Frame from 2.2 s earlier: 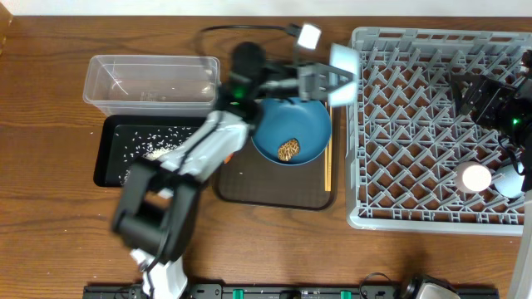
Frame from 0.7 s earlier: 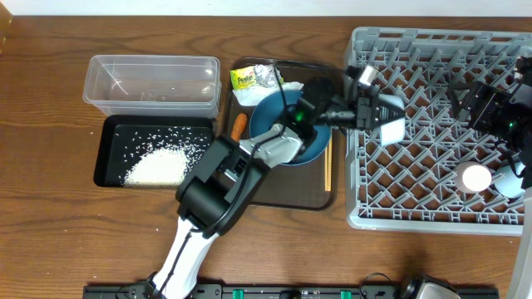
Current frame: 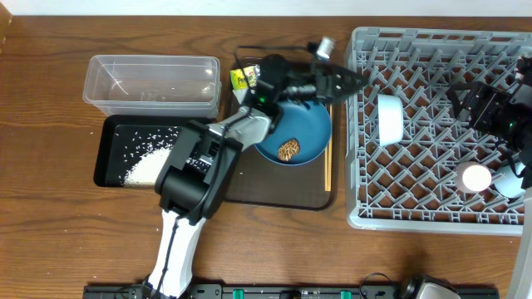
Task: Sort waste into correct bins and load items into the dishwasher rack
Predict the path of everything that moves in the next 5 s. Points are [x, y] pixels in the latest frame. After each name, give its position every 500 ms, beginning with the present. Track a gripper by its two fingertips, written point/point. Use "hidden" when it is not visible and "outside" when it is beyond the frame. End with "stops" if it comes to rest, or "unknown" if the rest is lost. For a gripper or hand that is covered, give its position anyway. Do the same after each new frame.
large dark blue bowl: [291, 127] [291, 127] [291, 127] [291, 127] [291, 127] [291, 127] [295, 133] [294, 139] [292, 145] [291, 146] [290, 157]
brown mushroom: [288, 149] [288, 149] [288, 149] [288, 149] [288, 149] [288, 149] [291, 155] [289, 162] [286, 167] [286, 169] [283, 179]
robot's left gripper: [359, 83]/[366, 75] [305, 32]/[311, 20] [221, 88]/[255, 73] [222, 120]/[254, 118] [243, 126]/[266, 128] [251, 122]/[261, 123] [259, 126]/[259, 126] [255, 125]/[255, 125] [251, 135]/[256, 135] [250, 139]/[257, 141] [254, 151]/[255, 152]
robot's right gripper: [454, 88]/[488, 100] [393, 88]/[422, 89] [320, 107]/[352, 97] [314, 102]/[345, 93] [315, 106]/[346, 97] stops

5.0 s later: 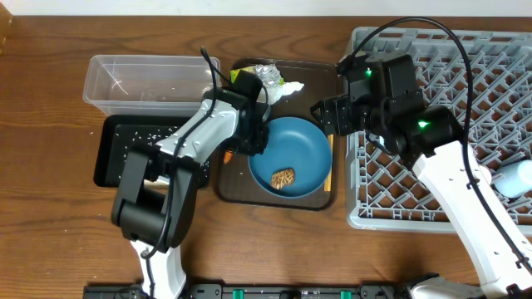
large dark blue bowl: [290, 157] [232, 135] [183, 136] [167, 132] [202, 118] [255, 107] [283, 107] [331, 101] [464, 55] [499, 71] [511, 83]
brown mushroom: [283, 179] [242, 161] hidden hidden hidden [199, 169] stops
robot's left gripper: [254, 151]/[255, 152] [178, 122]/[179, 123] [105, 138]/[106, 138] [121, 126]/[122, 126] [123, 119]/[124, 119] [212, 95]/[213, 95] [234, 87]/[236, 87] [225, 72]/[270, 84] [219, 71]/[266, 85] [218, 78]/[265, 92] [217, 82]/[264, 96]
robot's right gripper: [315, 109]/[347, 99] [316, 108]/[350, 98] [319, 104]/[353, 94] [319, 104]/[354, 94] [318, 103]/[354, 93] [293, 89]/[322, 75] [308, 88]/[309, 87] [377, 69]/[378, 69] outside outside outside

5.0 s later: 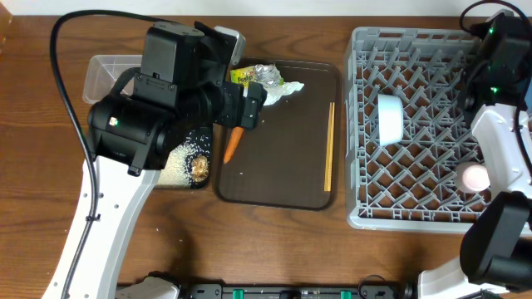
large dark blue bowl: [511, 83] [486, 83] [467, 89] [451, 104] [442, 118] stops
robot's left gripper: [217, 82]/[264, 96] [217, 85]/[263, 98] [217, 85]/[263, 98] [212, 83]/[260, 96] [205, 98]/[246, 108] [226, 129]/[254, 139] [233, 140]/[253, 149] [234, 151]/[244, 155] [229, 115]/[250, 121] [237, 129]/[259, 137] [244, 134]/[253, 136]
robot's right gripper: outside [487, 71]/[530, 45] [459, 67]/[504, 48] [431, 50]/[487, 43] [335, 84]/[375, 72] [332, 80]/[371, 70] [332, 84]/[371, 75] [332, 85]/[371, 77] stops

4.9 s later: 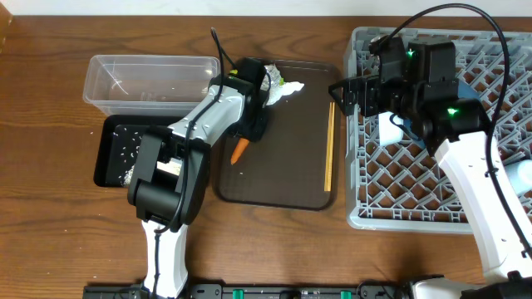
orange carrot: [245, 140] [217, 141] [196, 151] [185, 160] stops
robot's left gripper: [244, 133]/[254, 136] [232, 131]/[239, 133] [178, 142]/[186, 141] [172, 154]/[190, 153] [172, 103]/[197, 101] [168, 96]/[200, 94] [164, 98]/[207, 98] stops
robot's right gripper: [333, 88]/[371, 80] [333, 88]/[371, 80] [333, 88]/[371, 80] [333, 88]/[371, 80] [332, 86]/[371, 78] [310, 94]/[343, 88] [287, 122]/[313, 121] [280, 116]/[304, 114] [299, 126]/[320, 127] [306, 142]/[322, 142] [311, 144]/[325, 141]

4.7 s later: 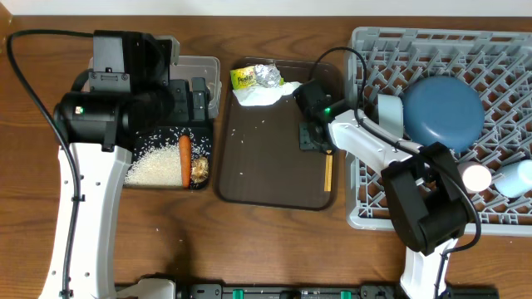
small light blue bowl: [390, 120] [390, 120] [390, 120] [390, 120] [390, 120] [390, 120] [390, 120] [392, 114] [405, 85] [404, 81] [403, 78]
wooden chopstick: [327, 147] [327, 147] [327, 147] [327, 147] [314, 145] [321, 133] [360, 101] [368, 113] [366, 138] stops
robot's right gripper: [310, 141]/[325, 140] [310, 142]/[325, 140] [312, 140]/[328, 141] [315, 143]/[329, 144] [315, 142]/[315, 142] [312, 122]/[312, 122] [371, 96]/[371, 96] [367, 108]/[367, 108] [356, 106]/[370, 106] [324, 123]/[339, 121] [325, 147]/[334, 146]

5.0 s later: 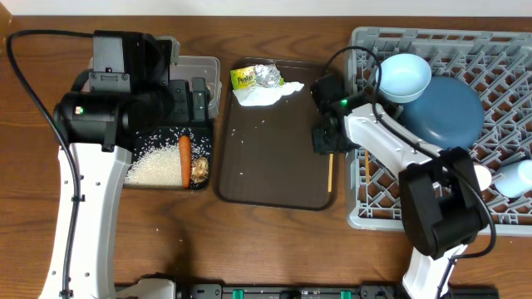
wooden chopstick: [332, 147] [332, 147] [332, 147] [333, 147] [336, 147] [336, 146] [330, 146] [318, 140] [321, 111] [368, 89] [364, 115]
robot's right gripper: [325, 147]/[334, 146] [325, 145]/[331, 145] [328, 143]/[335, 143] [317, 152]/[326, 151] [325, 149]/[333, 148] [328, 147]/[337, 146] [329, 148]/[337, 147] [318, 146]/[318, 146] [321, 107]/[321, 107] [371, 101]/[371, 101] [364, 84]/[390, 87]

